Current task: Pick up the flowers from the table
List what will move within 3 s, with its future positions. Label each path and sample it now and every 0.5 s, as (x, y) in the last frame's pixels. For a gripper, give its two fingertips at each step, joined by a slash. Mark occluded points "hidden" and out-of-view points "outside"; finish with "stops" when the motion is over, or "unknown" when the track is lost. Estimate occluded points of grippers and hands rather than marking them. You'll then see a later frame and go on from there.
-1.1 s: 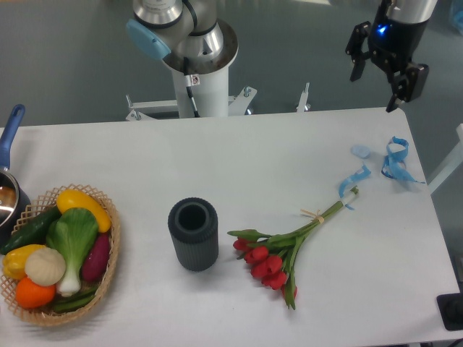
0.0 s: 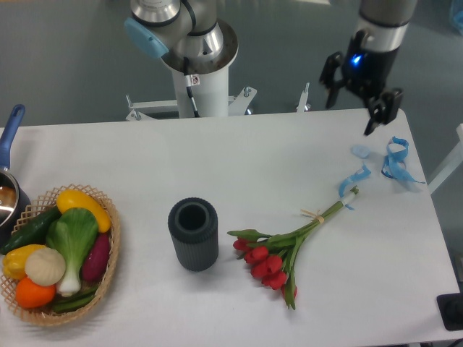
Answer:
red tulip bouquet: (285, 247) (285, 247) (285, 247) (285, 247) (286, 247) (289, 248) (296, 249)
gripper: (372, 129)/(335, 105) (346, 176)/(311, 153) (327, 223)/(296, 197) (312, 242)/(282, 216) (305, 252)/(276, 227) (298, 248)/(292, 244) (316, 244)/(311, 241)

